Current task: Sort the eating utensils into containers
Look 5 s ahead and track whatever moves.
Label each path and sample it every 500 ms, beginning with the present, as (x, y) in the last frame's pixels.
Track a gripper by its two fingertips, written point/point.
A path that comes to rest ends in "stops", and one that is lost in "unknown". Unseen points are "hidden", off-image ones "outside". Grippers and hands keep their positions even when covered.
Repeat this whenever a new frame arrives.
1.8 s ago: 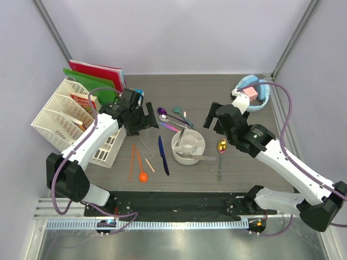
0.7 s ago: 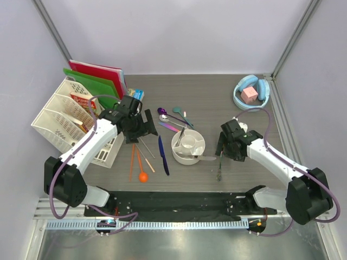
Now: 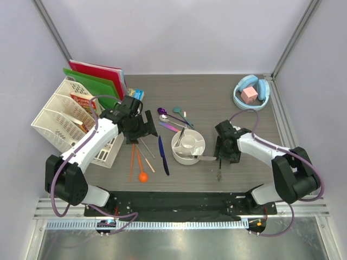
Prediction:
gold ornate spoon: (221, 159) (224, 158) (226, 152) (221, 122) (205, 114) (194, 118) (194, 123) (196, 129) (197, 132) (198, 135) (198, 136)
silver table knife: (197, 157) (197, 157) (197, 157) (197, 157) (197, 157) (196, 157) (189, 159) (181, 160) (177, 158) (175, 156) (175, 155)
small silver utensil: (181, 137) (181, 137) (181, 137) (181, 137) (181, 137) (180, 137) (183, 138) (188, 138) (192, 139) stops
robot's right gripper: (218, 159)/(230, 162) (222, 160)/(222, 160) (228, 149)/(228, 149) (225, 116)/(225, 116) (205, 113)/(205, 113) (194, 114)/(194, 114) (193, 123)/(193, 123) (196, 130)/(196, 130) (197, 134)/(197, 134) (197, 134)/(201, 134) (201, 134)/(207, 133)

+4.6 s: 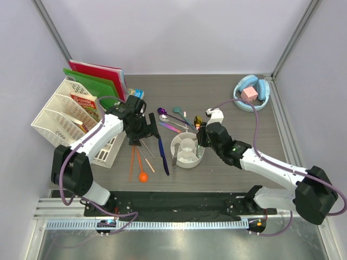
gold ornate spoon: (198, 135) (198, 136) (198, 136) (197, 137) (194, 136) (186, 131) (181, 127) stops
silver table knife: (175, 155) (175, 155) (175, 155) (172, 155) (172, 155) (174, 157) (176, 159) (176, 159) (180, 160) (186, 161) (188, 161)
robot's left gripper: (143, 145)/(159, 138) (144, 145)/(161, 138) (146, 145)/(162, 139) (146, 147)/(162, 140) (146, 147)/(162, 141) (147, 148)/(163, 141) (147, 148)/(163, 141) (145, 143)/(162, 138) (146, 150)/(163, 146) (154, 158)/(171, 157) (157, 154)/(174, 153)
robot's right gripper: (197, 135)/(202, 134) (201, 134)/(208, 133) (199, 139)/(206, 138) (194, 147)/(201, 146) (193, 148)/(200, 146) (195, 140)/(202, 139) (198, 138)/(205, 137) (218, 122)/(226, 123) (220, 129)/(228, 131) (223, 134)/(231, 136) (224, 135)/(232, 137)

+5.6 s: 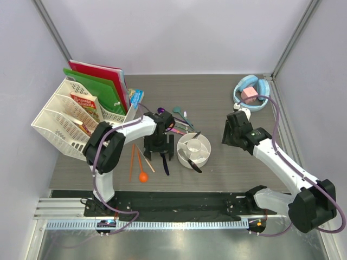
silver metal chopstick: (147, 144) (149, 144) (149, 144) (149, 144) (149, 144) (149, 144) (149, 144) (149, 144) (149, 141) (149, 137) (150, 130)
orange plastic spoon: (141, 168) (141, 168) (141, 168) (141, 168) (141, 168) (141, 168) (141, 168) (141, 168) (135, 168) stops
robot's left gripper: (152, 160)/(170, 159) (152, 143)/(170, 143) (138, 149)/(155, 146) (138, 146)/(154, 142) (143, 145)/(153, 143) (141, 140)/(154, 138) (142, 141)/(154, 140) (143, 141)/(154, 140) (149, 139)/(149, 139) (150, 136)/(150, 136) (151, 129)/(151, 129)

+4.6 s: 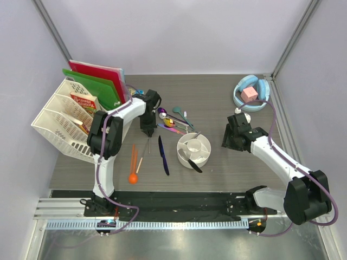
silver table knife: (190, 161) (190, 161) (190, 161) (190, 161) (190, 161) (190, 161) (185, 159) stops
silver metal chopstick: (150, 136) (150, 127) (169, 131) (189, 115) (207, 120) (211, 125) (208, 135) (205, 137) stops
robot's left gripper: (151, 136)/(151, 136) (153, 125)/(153, 125) (172, 128)/(172, 128) (193, 113)/(193, 113) (210, 120)/(210, 120) (214, 129)/(214, 129) (208, 139)/(208, 139) (204, 138)/(206, 140) (189, 123)/(197, 127) (147, 140)/(156, 141) (142, 150)/(151, 150)
robot's right gripper: (224, 145)/(233, 147) (222, 144)/(230, 146) (219, 141)/(227, 143) (225, 139)/(233, 142) (231, 140)/(239, 144) (232, 141)/(240, 145) (232, 142)/(239, 146) (231, 143)/(239, 147) (231, 145)/(239, 149) stops

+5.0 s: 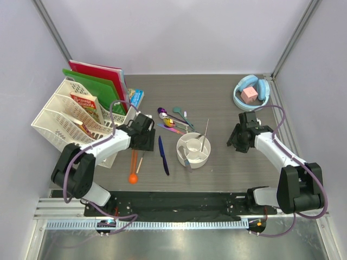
chopstick with peach handle: (142, 158) (146, 158) (148, 160) (150, 162) (153, 160) (158, 142) (167, 127) (193, 129) (208, 129) (210, 132) (207, 136)
robot's left gripper: (142, 148)/(151, 149) (146, 152)/(151, 152) (153, 158)/(153, 158) (153, 159)/(154, 159) (154, 159)/(154, 159) (154, 150)/(154, 150) (168, 122)/(168, 122) (204, 126)/(204, 126) (211, 122)/(211, 122) (211, 132)/(211, 132) (208, 136)/(209, 136)

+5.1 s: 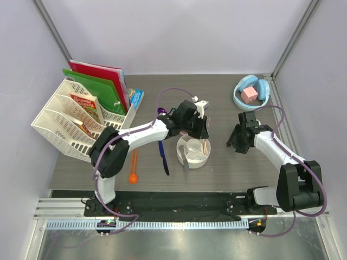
silver table knife: (184, 159) (190, 161) stops
robot's left gripper: (207, 136)/(209, 137) (204, 134)/(208, 136) (176, 108)/(184, 109) (135, 151)/(144, 151) (130, 160)/(139, 159) (130, 164)/(138, 163) (128, 162)/(137, 160) (125, 162)/(133, 161) (129, 161)/(135, 160) (135, 164)/(136, 164) (142, 152)/(142, 152)

